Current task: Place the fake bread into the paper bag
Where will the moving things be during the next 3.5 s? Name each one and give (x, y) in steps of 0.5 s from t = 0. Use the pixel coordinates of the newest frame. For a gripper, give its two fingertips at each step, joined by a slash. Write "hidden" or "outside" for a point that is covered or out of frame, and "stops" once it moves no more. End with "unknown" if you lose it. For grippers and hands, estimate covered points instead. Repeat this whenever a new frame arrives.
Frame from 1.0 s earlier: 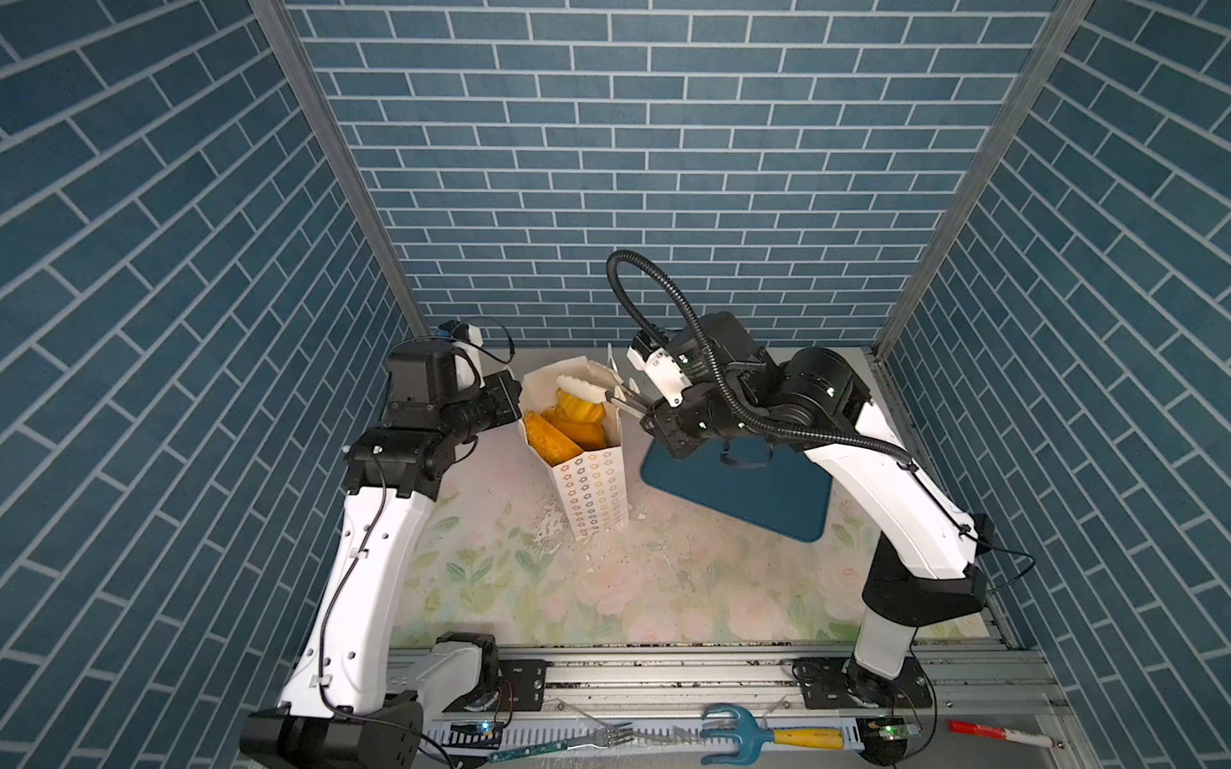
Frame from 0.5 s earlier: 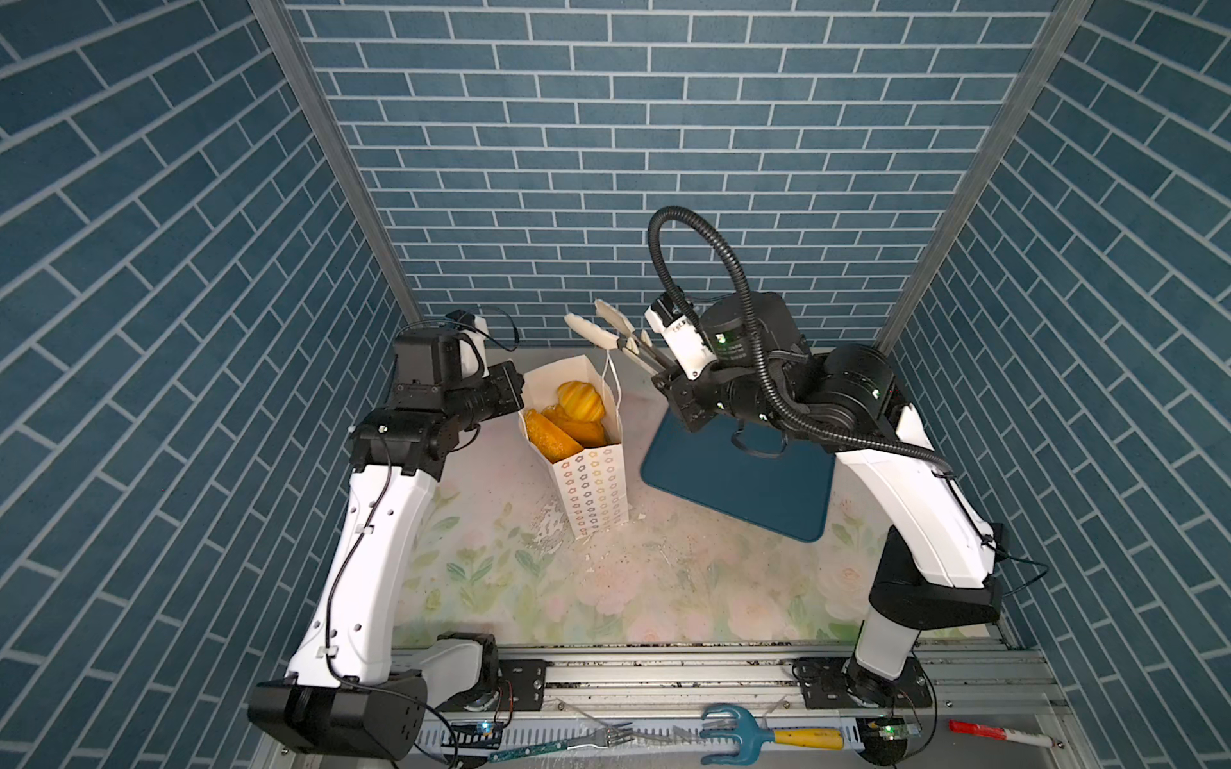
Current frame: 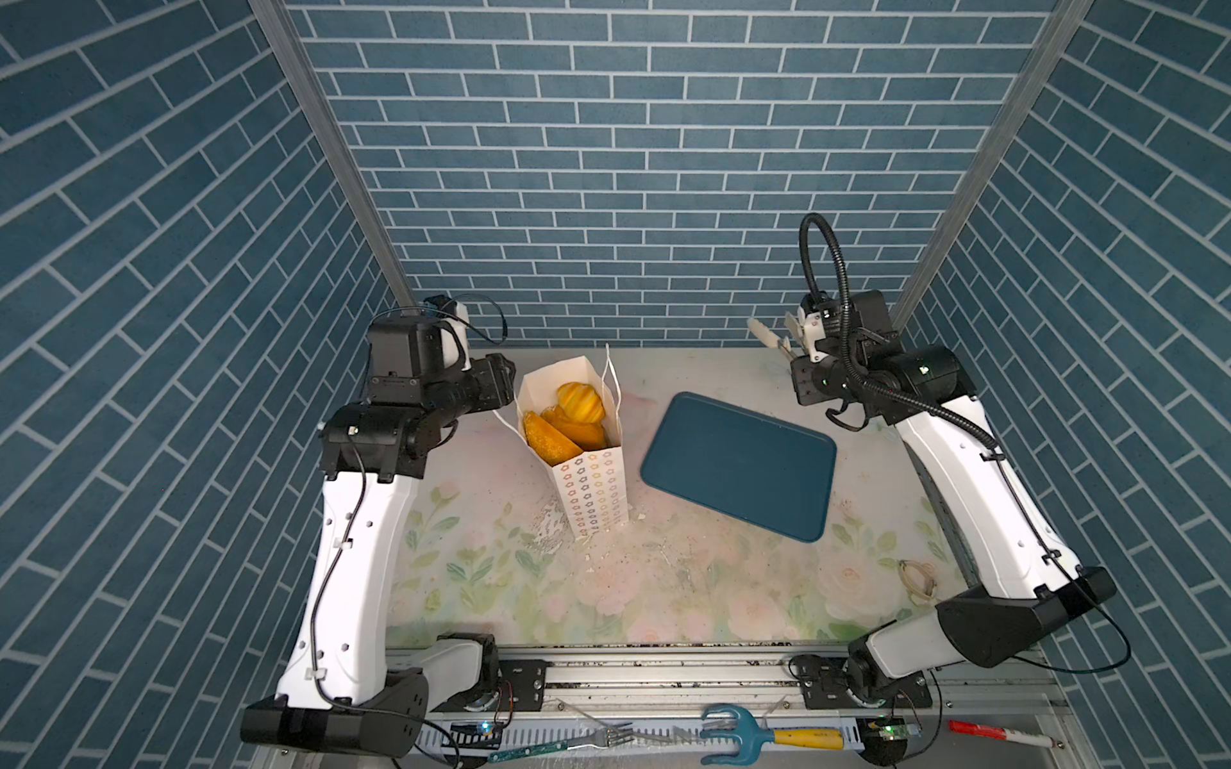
cream-tipped tongs: (793, 346) (879, 400) (856, 458) stops
robot's left gripper: (476, 374)/(512, 367) (434, 385)/(470, 374) (442, 391)/(476, 381) (431, 408)/(467, 394) (421, 455)/(458, 439) (449, 491)/(498, 480) (470, 464)/(517, 459) (469, 455)/(517, 450)
robot's right gripper: (798, 374)/(818, 369) (864, 443)/(882, 446) (856, 477)/(878, 481) (845, 481)/(886, 489) (868, 439)/(922, 451) (839, 476)/(887, 489) (817, 458)/(861, 464) (811, 455)/(856, 458)

